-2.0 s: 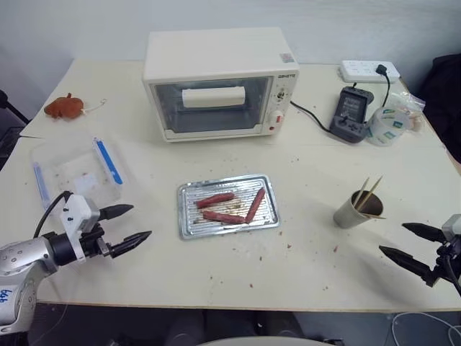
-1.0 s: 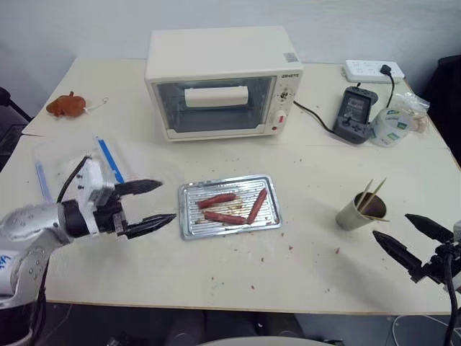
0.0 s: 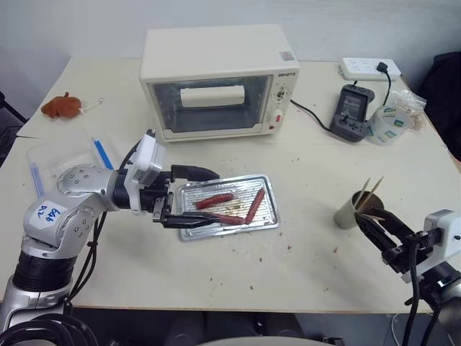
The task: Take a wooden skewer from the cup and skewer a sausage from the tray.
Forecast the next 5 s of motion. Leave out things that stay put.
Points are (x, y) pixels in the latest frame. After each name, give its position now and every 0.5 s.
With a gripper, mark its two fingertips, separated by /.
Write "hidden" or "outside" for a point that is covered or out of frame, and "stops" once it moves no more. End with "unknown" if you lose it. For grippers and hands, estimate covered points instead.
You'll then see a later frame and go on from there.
wooden skewer: (364, 216) (366, 205) (391, 164) (314, 146) (273, 131) (261, 134) (265, 136) (270, 127) (264, 112) (180, 155) (176, 180)
metal cup: (358, 210) (348, 206) (344, 198) (344, 197) (348, 197) (349, 197) (349, 197) (349, 197) (349, 197) (342, 195) (343, 196)
wooden skewer: (357, 200) (347, 206) (343, 191) (343, 188) (347, 188) (348, 188) (348, 188) (348, 188) (348, 188) (341, 185) (342, 187)
wooden skewer: (364, 200) (350, 207) (345, 191) (346, 187) (350, 187) (351, 187) (351, 187) (351, 187) (351, 187) (344, 185) (344, 186)
left gripper: (220, 177)/(220, 218) (225, 171)/(225, 213) (234, 169)/(235, 211) (236, 145)/(244, 186) (243, 122)/(255, 160) (252, 129)/(258, 150) (258, 131)/(262, 146) (259, 132)/(262, 139) (245, 123)/(249, 128) (171, 156)/(176, 163) (166, 182)/(170, 189)
right gripper: (355, 213)/(367, 208) (383, 203)/(387, 196) (426, 147)/(427, 140) (355, 120)/(355, 113) (311, 106)/(311, 100) (298, 110)/(298, 105) (300, 111)/(300, 105) (305, 106)/(306, 101) (298, 119)/(303, 114) (279, 182)/(278, 151) (259, 218)/(237, 189)

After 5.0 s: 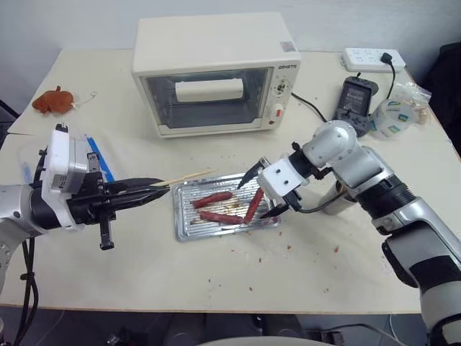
wooden skewer: (176, 180) (179, 176) (184, 174) (184, 173) (189, 169) (198, 174) (214, 177) (221, 176) (224, 175) (219, 172) (217, 170)
red sausage: (254, 205) (248, 205) (246, 204) (251, 206) (261, 183) (284, 174) (289, 171) (287, 171) stops
red sausage: (222, 218) (216, 217) stops
metal cup: (343, 196) (337, 192) (334, 190) stops
wooden skewer: (342, 187) hidden (341, 179) (343, 180) (338, 178) stops
wooden skewer: (344, 186) hidden hidden (346, 180) (340, 178) stops
left gripper: (166, 182)/(170, 189) (168, 177)/(172, 185) (171, 176)/(175, 184) (171, 175)/(176, 182) (176, 171)/(180, 178) (183, 174)/(187, 182) (199, 176)/(202, 184) (207, 175)/(210, 183) (210, 173)/(213, 181) (205, 170)/(208, 177) (203, 168)/(206, 175)
right gripper: (259, 218)/(237, 189) (256, 216)/(241, 197) (253, 214)/(241, 202) (251, 212)/(243, 205) (258, 190)/(251, 183) (281, 180)/(276, 171) (285, 178)/(281, 167) (282, 178)/(279, 168) (279, 177)/(276, 166) stops

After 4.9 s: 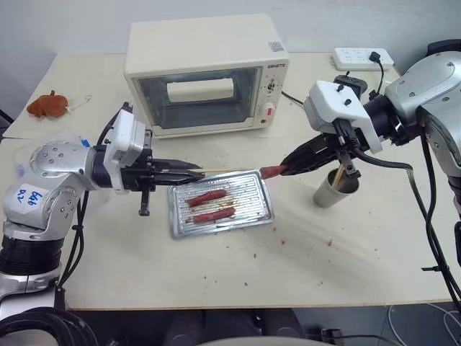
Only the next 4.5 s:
wooden skewer: (217, 170) (218, 171) (220, 172) (219, 170) (226, 169) (240, 167) (249, 164) (236, 163) (114, 124) (46, 149)
red sausage: (285, 168) (284, 167) (283, 167) (283, 164) (283, 163) (282, 164) (284, 162) (268, 158) (134, 106) (54, 130)
left gripper: (202, 168)/(205, 175) (204, 169)/(207, 176) (205, 170)/(208, 177) (204, 168)/(206, 175) (209, 167)/(212, 174) (223, 164)/(226, 172) (231, 162)/(234, 169) (217, 163)/(221, 170) (100, 139)/(106, 141) (41, 166)/(47, 165)
right gripper: (281, 174)/(279, 166) (279, 174)/(278, 165) (278, 173)/(277, 164) (277, 170)/(277, 161) (277, 169)/(276, 161) (275, 169)/(275, 161) (276, 168)/(276, 158) (270, 167)/(266, 145) (269, 140)/(267, 95) (262, 136)/(263, 89)

